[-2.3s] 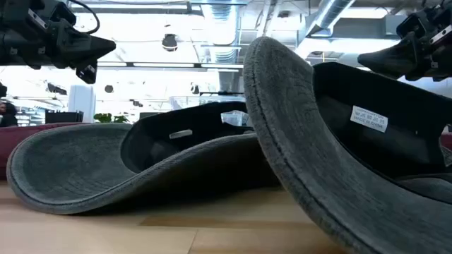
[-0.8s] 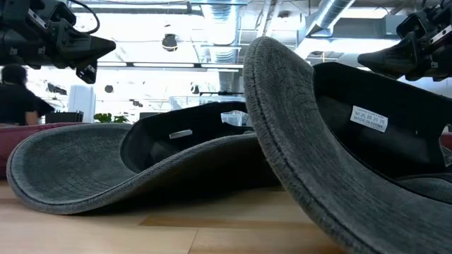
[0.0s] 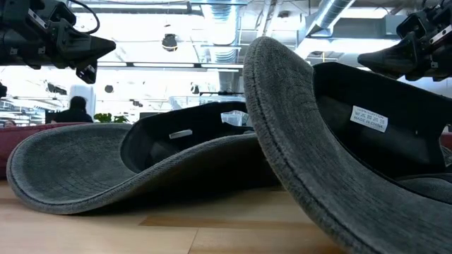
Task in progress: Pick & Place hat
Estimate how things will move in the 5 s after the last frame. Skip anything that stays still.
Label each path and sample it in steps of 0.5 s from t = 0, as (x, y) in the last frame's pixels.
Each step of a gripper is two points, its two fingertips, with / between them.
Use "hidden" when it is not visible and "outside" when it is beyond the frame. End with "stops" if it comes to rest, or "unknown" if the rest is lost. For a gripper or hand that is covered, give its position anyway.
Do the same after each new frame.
robot's right gripper: (357, 61)/(357, 62) (358, 43)/(357, 44) (356, 59)/(356, 59) (351, 81)/(350, 82) (347, 101)/(345, 103) (345, 95)/(343, 98) (347, 90)/(347, 93) (408, 87)/(402, 95) outside outside outside

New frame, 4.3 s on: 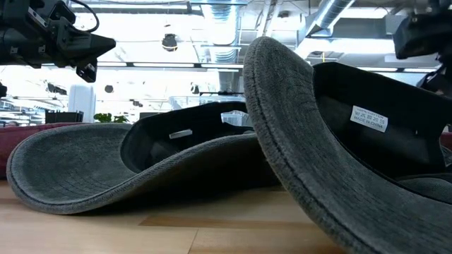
maroon baseball cap: (424, 150) (424, 150) (424, 150) (424, 150) (424, 150) (424, 150) (424, 150) (424, 150) (425, 140) (389, 86) (345, 21)
robot's right gripper: outside outside outside outside outside outside outside outside outside (387, 75)/(387, 75) (377, 0)/(377, 0)

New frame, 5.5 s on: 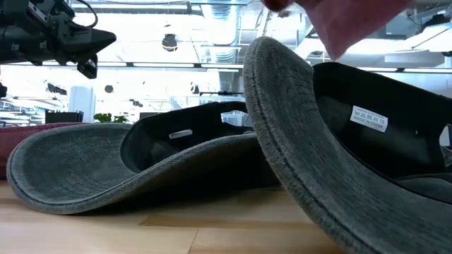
maroon baseball cap: (339, 4) (327, 2) (245, 0) (241, 0) (270, 25) (279, 25) (295, 28) (313, 33) (315, 32) (312, 30) (311, 27)
grey baseball cap with large white label: (367, 150) (367, 150) (367, 150) (367, 150) (368, 150) (371, 150) (374, 153) (367, 162) (364, 163) (361, 163) (359, 162)
robot's left gripper: (115, 38)/(114, 38) outside (128, 23)/(128, 23) (148, 24)/(147, 24) outside (156, 22)/(156, 22) (151, 46)/(150, 46) (147, 39)/(147, 38) (147, 39)/(146, 39) (147, 38)/(147, 38) outside

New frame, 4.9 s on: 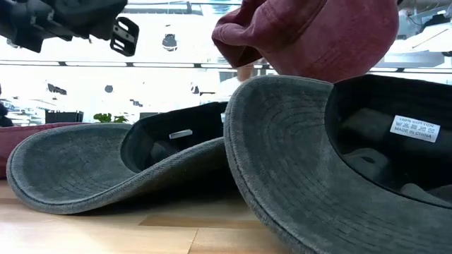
maroon baseball cap: (311, 28) (312, 23) (272, 6) (270, 8) (268, 0) (265, 7) (249, 44) (219, 41) (201, 25) (196, 11) (191, 16)
grey baseball cap with large white label: (359, 162) (359, 162) (359, 162) (359, 162) (359, 162) (359, 162) (352, 171) (355, 167) stops
robot's left gripper: (123, 0)/outside outside (146, 0)/outside (146, 0)/(145, 0) (146, 1)/(145, 1) (146, 1)/(145, 0) outside (157, 12)/(157, 12) (165, 3)/(164, 3) outside outside
robot's right gripper: outside outside outside outside outside outside (291, 7)/(291, 8) outside outside outside outside

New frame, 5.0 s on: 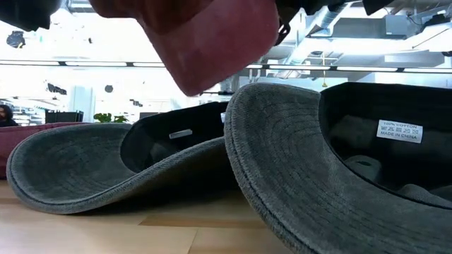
maroon baseball cap: (191, 16) (194, 24) (196, 22) (200, 31) (206, 38) (205, 35) (204, 32) (182, 38) (154, 46) (127, 55) (128, 56)
robot's right gripper: outside outside outside outside (250, 14)/(250, 15) (256, 1)/(256, 2) outside (247, 3)/(245, 8) (242, 27)/(239, 43) outside outside

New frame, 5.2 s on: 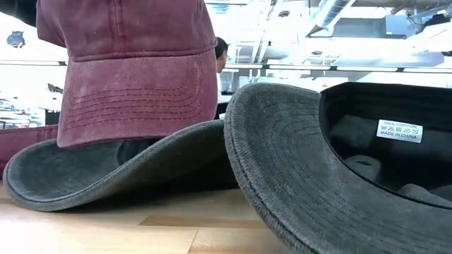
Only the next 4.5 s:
maroon baseball cap: (131, 56) (133, 56) (135, 55) (136, 57) (140, 60) (156, 55) (213, 23) (250, 26) (279, 75) (278, 113)
robot's right gripper: outside outside outside outside outside outside outside outside (277, 36)/(277, 36) (275, 70)/(275, 70)

